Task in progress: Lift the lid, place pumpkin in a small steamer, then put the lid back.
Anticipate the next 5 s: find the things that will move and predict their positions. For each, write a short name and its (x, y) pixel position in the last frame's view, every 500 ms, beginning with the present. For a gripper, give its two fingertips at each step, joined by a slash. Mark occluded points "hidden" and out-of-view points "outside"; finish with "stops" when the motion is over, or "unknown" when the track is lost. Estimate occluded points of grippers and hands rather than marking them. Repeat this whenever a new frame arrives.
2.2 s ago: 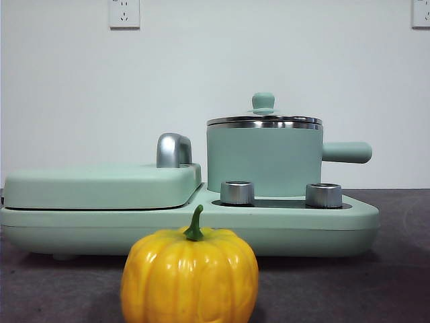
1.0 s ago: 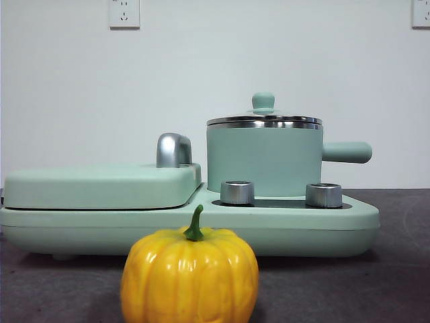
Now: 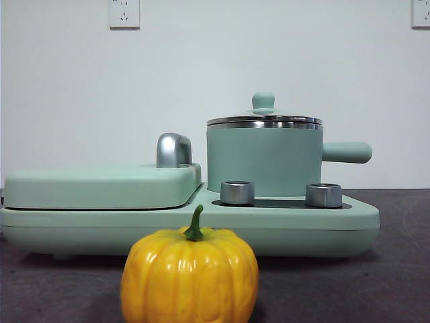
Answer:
left gripper: outside outside outside outside outside outside (199, 41)/(216, 34) (232, 56)/(251, 48) (254, 75)/(277, 66) (255, 92)/(279, 83) (260, 107)/(280, 100)

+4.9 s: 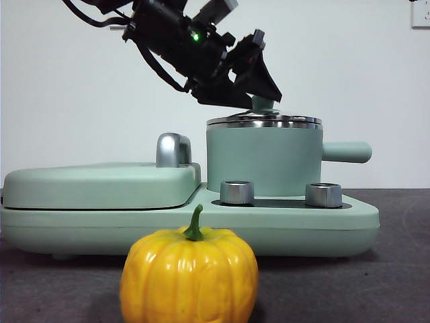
glass lid with green knob: (264, 114) (265, 114) (265, 114) (263, 111) (248, 68) (202, 48) (151, 43) (97, 44) (67, 42) (57, 40) (54, 39)
left gripper: (257, 106)/(280, 99) (266, 108)/(278, 104) (267, 108)/(279, 104) (264, 105)/(276, 100) (251, 55)/(261, 50) (208, 33)/(219, 29) (159, 26)/(170, 22) (110, 27)/(120, 23) (82, 25)/(92, 21) (72, 22)/(82, 18) (69, 22)/(79, 18)
right gripper: outside outside outside outside outside outside outside outside (335, 32)/(352, 41) (269, 82)/(287, 93) (219, 155)/(237, 154)

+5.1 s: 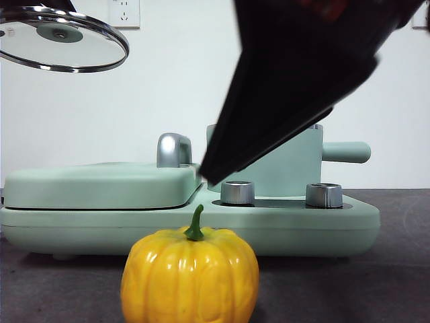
yellow pumpkin: (189, 277) (189, 277) (189, 277) (204, 276) (259, 219) (353, 94) (354, 26) (326, 39) (298, 69) (273, 104) (266, 151)
right gripper: (206, 178)/(225, 172) (180, 221)/(199, 209) (179, 272)/(201, 251) (196, 299)/(233, 270) (250, 223)/(319, 205) (347, 75)/(412, 81) (346, 10)/(403, 22) (313, 29)/(367, 38) (282, 65)/(331, 68) (259, 103)/(302, 105) (252, 149)/(292, 152)

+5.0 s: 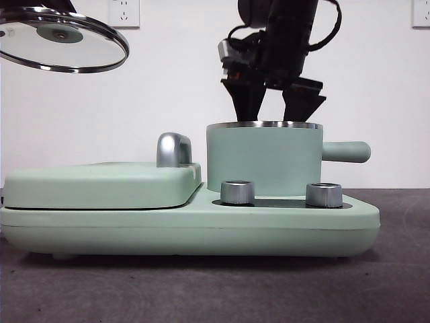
glass lid with green knob: (54, 40) (56, 46) (56, 47) (56, 47) (60, 46) (79, 48) (131, 57) (191, 73) (229, 87) (254, 95) (264, 109)
yellow pumpkin: (266, 150) (259, 170) hidden hidden hidden hidden hidden hidden hidden hidden hidden
left gripper: (69, 22)/(79, 18) (71, 28)/(81, 24) (71, 29)/(81, 25) (71, 29)/(81, 25) (74, 28)/(84, 24) (92, 30)/(102, 26) (141, 39)/(152, 35) (196, 59)/(207, 54) (231, 76)/(241, 70) (255, 85)/(266, 79) (265, 100)/(276, 95)
right gripper: (252, 149)/(292, 151) (242, 167)/(284, 169) (233, 127)/(273, 129) (225, 78)/(261, 82) (263, 56)/(303, 63) (331, 51)/(376, 59) (395, 40)/(424, 52) (425, 35)/(429, 47) outside outside outside

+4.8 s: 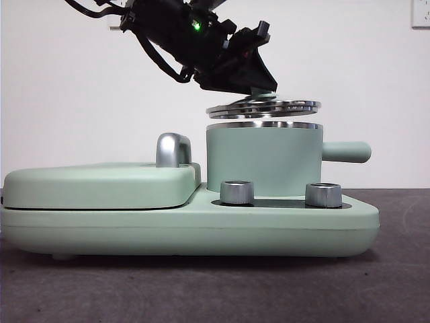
glass lid with green knob: (263, 104) (265, 114) (264, 110) (265, 111) (268, 111) (267, 113) stops
left gripper: (264, 94)/(275, 89) (266, 107)/(277, 103) (266, 103)/(277, 99) (267, 103)/(278, 99) (270, 106)/(281, 102) (265, 110)/(282, 105) (238, 80)/(260, 65) (172, 79)/(194, 58) (105, 59)/(128, 36) (27, 102)/(58, 78) (23, 84)/(32, 75)
right gripper: outside outside outside outside outside outside outside outside (357, 61)/(403, 77) (291, 65)/(331, 86) (282, 51)/(294, 59)

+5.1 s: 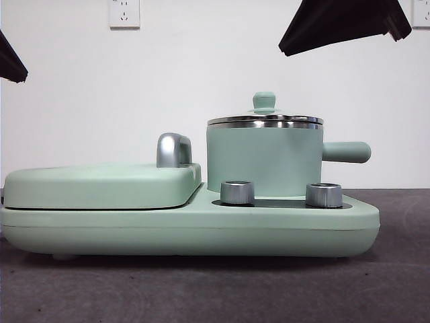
left gripper: (22, 80)/(26, 75) (16, 69)/(20, 64) (2, 55)/(6, 49) outside outside outside outside outside outside outside outside

